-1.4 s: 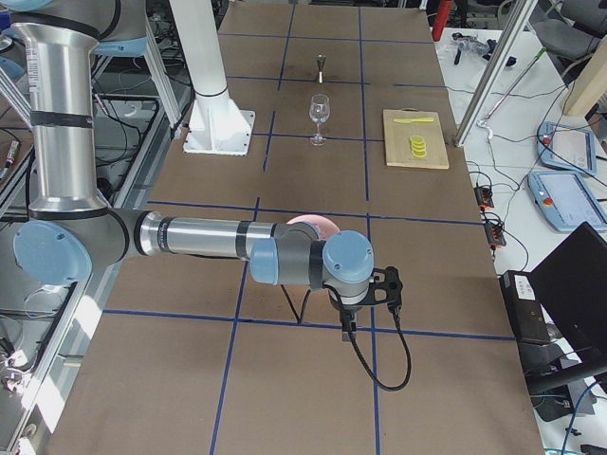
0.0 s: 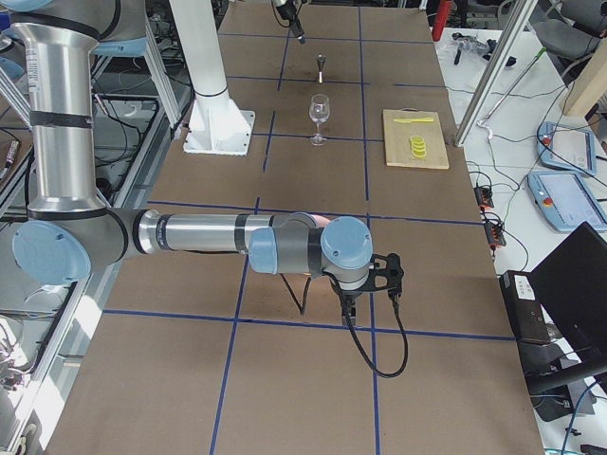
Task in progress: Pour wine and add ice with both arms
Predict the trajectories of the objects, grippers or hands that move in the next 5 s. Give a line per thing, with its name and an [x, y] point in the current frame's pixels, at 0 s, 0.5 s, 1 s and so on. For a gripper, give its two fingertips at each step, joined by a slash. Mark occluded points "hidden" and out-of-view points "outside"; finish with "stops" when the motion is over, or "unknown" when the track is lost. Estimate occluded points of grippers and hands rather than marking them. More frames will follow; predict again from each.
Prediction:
steel jigger: [321, 68] [321, 68] [321, 68] [321, 68] [321, 68] [321, 68] [321, 68] [321, 68] [323, 65] [328, 58] [334, 51]
robot's left gripper: [303, 34]/[303, 42] [301, 51]/[302, 61] [308, 60]/[308, 71] [312, 65]/[313, 76] [318, 64]/[319, 74] [322, 66]/[322, 73] [323, 67]/[324, 72] [324, 69]/[324, 73] [325, 67]/[326, 70] [329, 60]/[329, 62] [337, 53]/[337, 55]
robot's right gripper: [349, 279]/[349, 315] [353, 264]/[352, 299] [356, 243]/[352, 277] [355, 233]/[351, 265] [355, 222]/[350, 253] [355, 218]/[349, 249] [354, 218]/[349, 248] [354, 218]/[349, 248] [354, 217]/[349, 248] [353, 217]/[349, 247] [349, 215]/[345, 243]

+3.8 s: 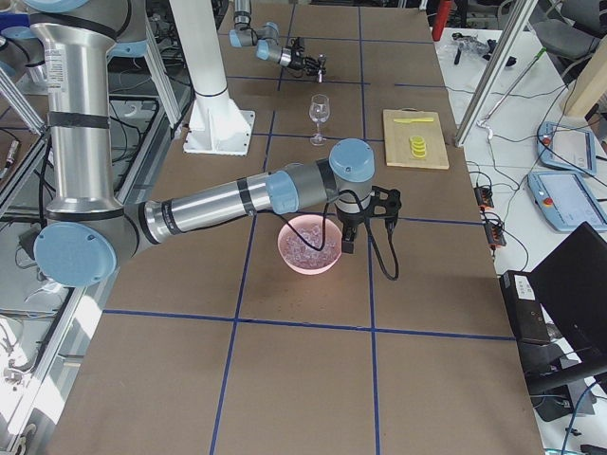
steel jigger: [321, 68] [326, 61] [331, 55] [336, 51] [340, 51] [338, 55] [330, 62] [322, 68] [322, 71] stops
robot's left gripper: [324, 69]/[325, 72] [327, 63]/[327, 65] [332, 57]/[332, 59] [344, 48]/[344, 51] [347, 50]/[347, 53] [343, 56]/[342, 59] [330, 68]/[328, 71] [329, 70]/[327, 75] [329, 73]/[327, 78] stops
robot's right gripper: [354, 218]/[349, 248] [354, 217]/[349, 247] [351, 217]/[348, 245] [343, 216]/[339, 243] [331, 215]/[327, 240] [322, 218]/[319, 243] [316, 218]/[312, 243] stops

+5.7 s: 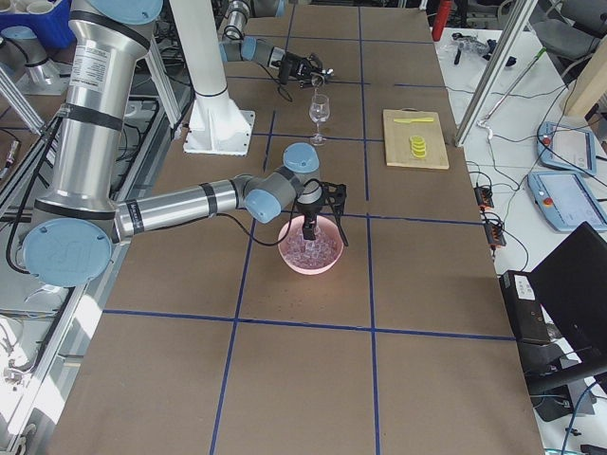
steel jigger: [322, 77] [324, 73] [325, 70] [326, 69] [327, 66] [329, 59] [332, 53] [332, 48] [332, 46] stops
robot's left gripper: [330, 77]/[328, 82] [332, 73]/[330, 78] [333, 69]/[332, 74] [333, 68]/[332, 72] [335, 64]/[333, 69] [337, 57]/[336, 62] [340, 50]/[339, 55] [340, 46]/[339, 51] [340, 41]/[339, 46] stops
robot's right gripper: [316, 213]/[312, 238] [316, 213]/[312, 237] [315, 212]/[311, 237] [315, 211]/[311, 235] [315, 211]/[312, 235] [316, 215]/[312, 239] [315, 224]/[310, 247] [310, 230]/[306, 252] [309, 236]/[306, 252] stops

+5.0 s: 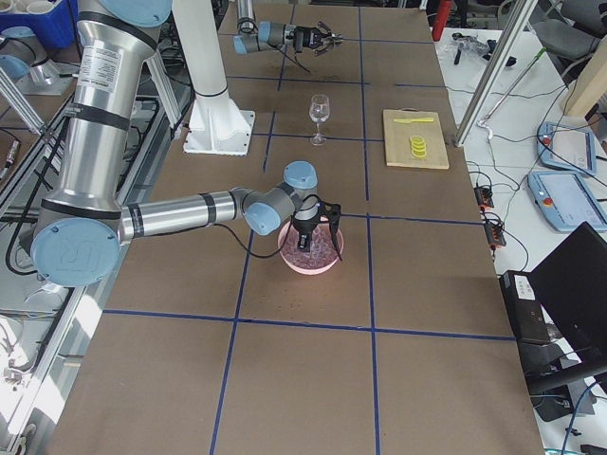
steel jigger: [332, 42] [332, 41] [331, 44] [330, 48] [330, 53] [329, 58] [328, 63] stops
clear ice cube: [304, 249] [306, 247] [310, 239] [315, 227] [319, 214] [323, 196] [327, 174] [328, 164] [329, 155] [329, 149] [329, 148]
robot's left gripper: [340, 39]/[339, 44] [339, 38]/[339, 43] [338, 38]/[337, 43] [336, 49]/[335, 53] [335, 56]/[333, 59] [334, 59]/[333, 62] [333, 64]/[332, 66] [332, 67]/[331, 69] [332, 69]/[331, 71] [333, 69]/[332, 71] [334, 64]/[333, 70]
robot's right gripper: [308, 240]/[306, 252] [310, 242]/[309, 248] [316, 239]/[314, 246] [321, 226]/[320, 234] [325, 208]/[324, 216] [328, 180]/[328, 188] [332, 164]/[331, 172] [333, 154]/[333, 162] [335, 142]/[334, 150] stops

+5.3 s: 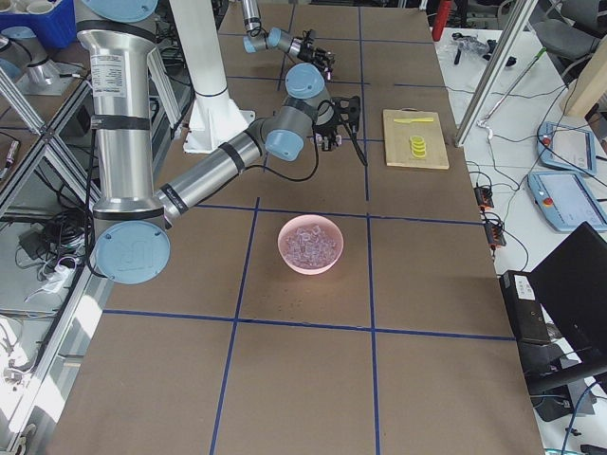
clear ice cube: [329, 148] [327, 133] [325, 117] [320, 104] [316, 92] [314, 93] [318, 95] [320, 98] [319, 103] [319, 111] [320, 118]
robot's left gripper: [333, 62]/[331, 71] [330, 61]/[327, 71] [327, 61]/[323, 71] [321, 59]/[316, 69] [313, 54]/[307, 63] [306, 50]/[300, 58] [299, 46]/[293, 53] [295, 40]/[290, 46] [297, 33]/[292, 38] [300, 26]/[296, 31] [306, 19]/[303, 26]
robot's right gripper: [336, 137]/[335, 145] [337, 133]/[336, 140] [332, 108]/[331, 116] [323, 88]/[322, 95] [314, 84]/[314, 91] [315, 87]/[315, 93] [322, 90]/[322, 97] [322, 92]/[321, 98] [319, 90]/[318, 101] [317, 80]/[315, 102] [324, 81]/[322, 102]

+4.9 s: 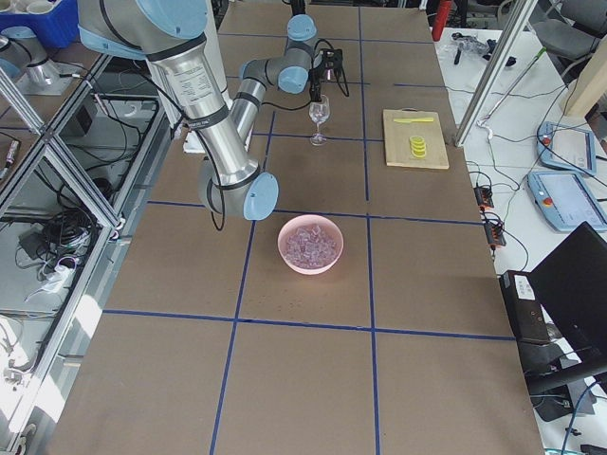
robot's left gripper: [304, 22]/[301, 28] [320, 10]/[316, 19] [360, 3]/[357, 14] outside outside outside outside stops
robot's right gripper: [320, 80]/[319, 101] [339, 93]/[337, 114] [356, 132]/[358, 152] [366, 178]/[373, 199] [356, 225]/[363, 251] [346, 244]/[352, 273] [338, 254]/[340, 285] [339, 260]/[339, 293] [342, 280]/[340, 314] stops

